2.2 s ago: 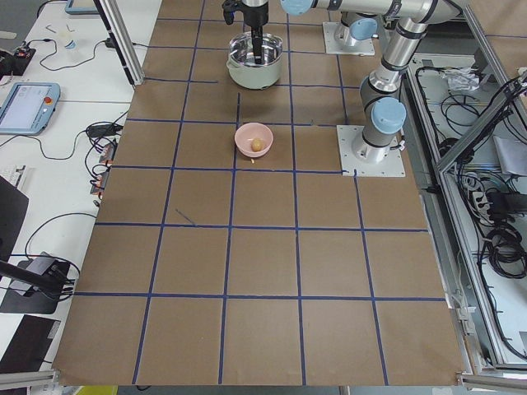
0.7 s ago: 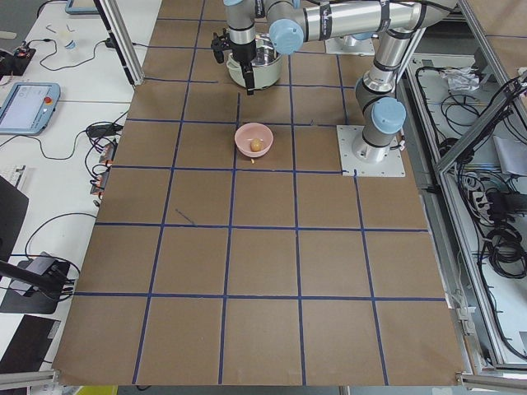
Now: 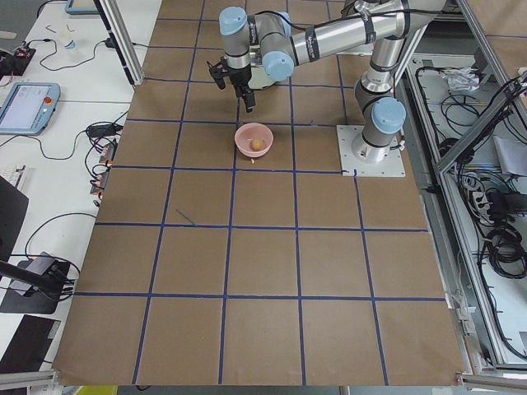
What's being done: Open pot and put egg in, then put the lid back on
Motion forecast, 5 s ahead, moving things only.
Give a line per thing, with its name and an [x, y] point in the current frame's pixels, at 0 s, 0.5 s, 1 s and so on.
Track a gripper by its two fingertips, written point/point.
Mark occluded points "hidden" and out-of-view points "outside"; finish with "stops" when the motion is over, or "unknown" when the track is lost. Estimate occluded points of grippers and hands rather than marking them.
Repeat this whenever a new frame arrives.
glass pot lid: [255, 48] [255, 48] [255, 48] [255, 48] [255, 48] [254, 47] [251, 39] [247, 30] [244, 19] [242, 5] [241, 0]
robot's left gripper: [249, 114]/[239, 100] [253, 135]/[240, 122] [261, 138]/[243, 129] [260, 138]/[241, 130] [260, 137]/[240, 131] [260, 140]/[240, 134] [264, 143]/[245, 138] [264, 144]/[245, 139] [263, 145]/[246, 140] [260, 145]/[250, 143] [260, 146]/[250, 143]
robot's right gripper: outside [246, 18]/[250, 8] [251, 35]/[255, 25] [254, 45]/[257, 34] [253, 46]/[255, 36] [253, 46]/[255, 39] [253, 46]/[255, 40] [248, 36]/[250, 30] [240, 15]/[242, 9] outside outside

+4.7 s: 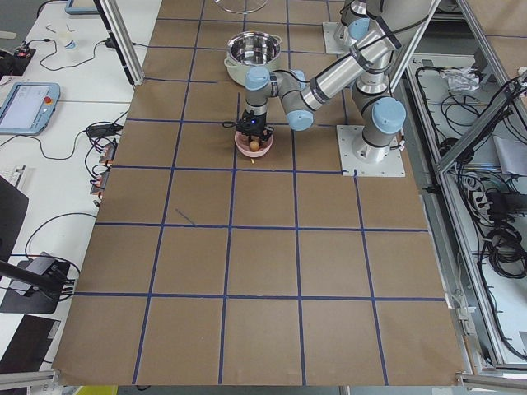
brown egg: [254, 146] [248, 139] [242, 132] [239, 108] [238, 80] [238, 67] [239, 57] [239, 52] [240, 53] hidden hidden
robot's left gripper: [260, 145]/[250, 143] [258, 145]/[249, 142] [249, 136]/[239, 133] [240, 111]/[230, 108] [242, 82]/[232, 77] [246, 65]/[236, 61] [245, 51]/[235, 47] [243, 52]/[234, 49] [245, 55]/[236, 52] [244, 50]/[232, 45] [236, 47]/[222, 39]

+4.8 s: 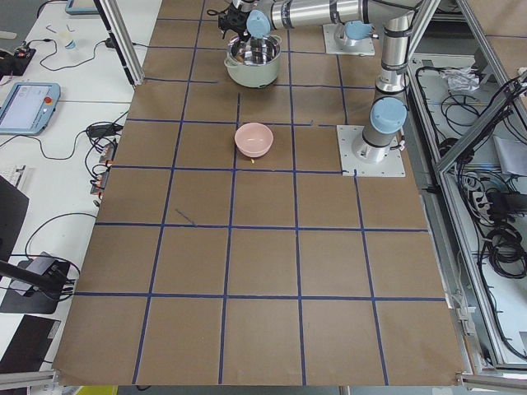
glass pot lid: hidden hidden hidden [243, 28] [243, 39] [243, 40] [243, 40] [243, 41] [246, 43] [249, 45] [251, 45]
robot's left gripper: [237, 46]/[224, 39] [243, 53]/[230, 43] [261, 58]/[249, 47] [268, 58]/[261, 46] [266, 62]/[262, 48] [264, 64]/[261, 48] [252, 60]/[251, 43] stops
robot's right gripper: outside outside [244, 4]/outside [240, 27]/[243, 22] [240, 35]/[243, 30] [240, 35]/[243, 31] [240, 35]/[243, 30] [240, 35]/[243, 30] [242, 36]/[245, 32] [246, 39]/[249, 35] [247, 39]/[250, 34]

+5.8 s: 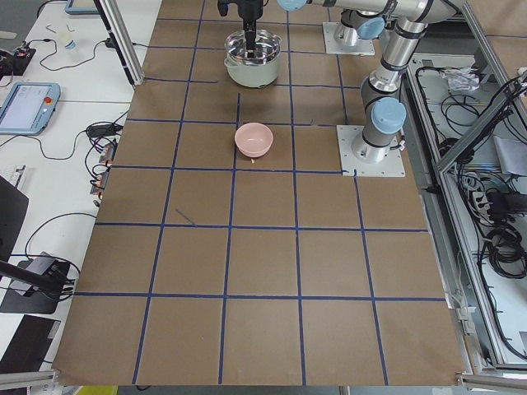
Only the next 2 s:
robot's right gripper: [249, 39]/[251, 34] [250, 40]/[252, 35] [250, 41]/[253, 35] [249, 40]/[253, 33] [242, 27]/[247, 17]

